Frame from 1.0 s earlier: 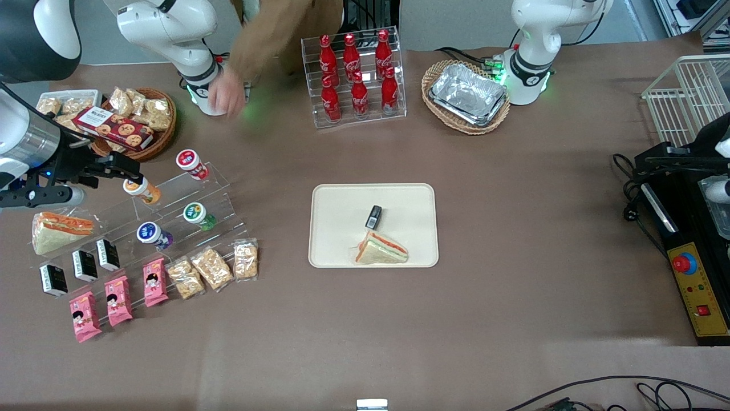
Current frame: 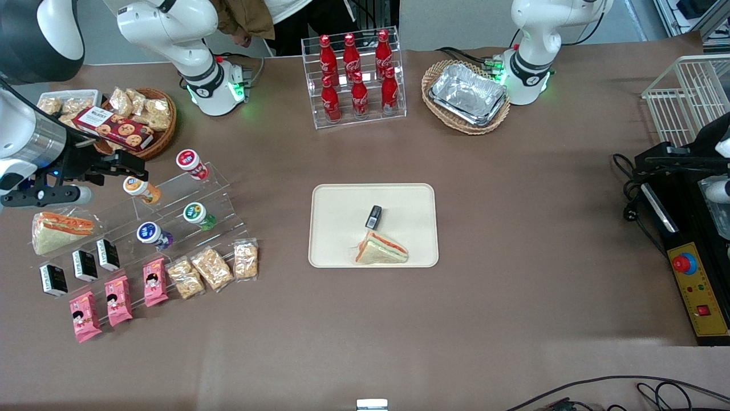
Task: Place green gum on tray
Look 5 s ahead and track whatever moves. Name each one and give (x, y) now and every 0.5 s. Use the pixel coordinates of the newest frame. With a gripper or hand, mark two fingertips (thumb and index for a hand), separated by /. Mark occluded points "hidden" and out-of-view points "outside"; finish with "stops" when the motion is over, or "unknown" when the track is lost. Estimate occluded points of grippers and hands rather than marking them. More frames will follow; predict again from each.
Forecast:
green gum bottle with white lid: (200, 215) (200, 215) (200, 215) (200, 215) (200, 215) (197, 213) (185, 205) (172, 197) (166, 184) (201, 159) (279, 148)
gripper: (106, 181)/(146, 177) (113, 162)/(153, 159) (133, 180)/(170, 175) (158, 209)/(192, 202) (176, 217)/(207, 209) (184, 217)/(212, 209) (190, 217)/(208, 212) (173, 207)/(192, 200) (138, 179)/(161, 171) (194, 141)/(219, 135) (278, 144)/(301, 142)

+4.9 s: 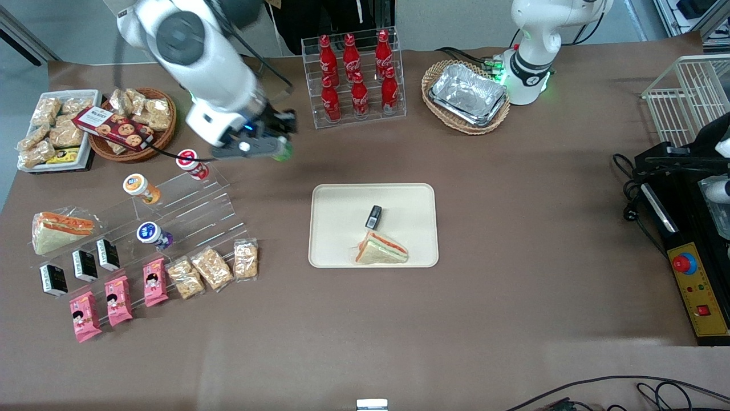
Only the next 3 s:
green gum bottle with white lid: (279, 148) hidden hidden (335, 194) stops
person's hand: outside outside outside outside (261, 8)/(260, 13) outside (282, 13)/(281, 18)
gripper: (264, 138)/(288, 136) (311, 165)/(332, 164) (327, 186)/(344, 186) (330, 193)/(348, 193) (319, 196)/(348, 195) (279, 189)/(313, 190) (200, 174)/(239, 171)

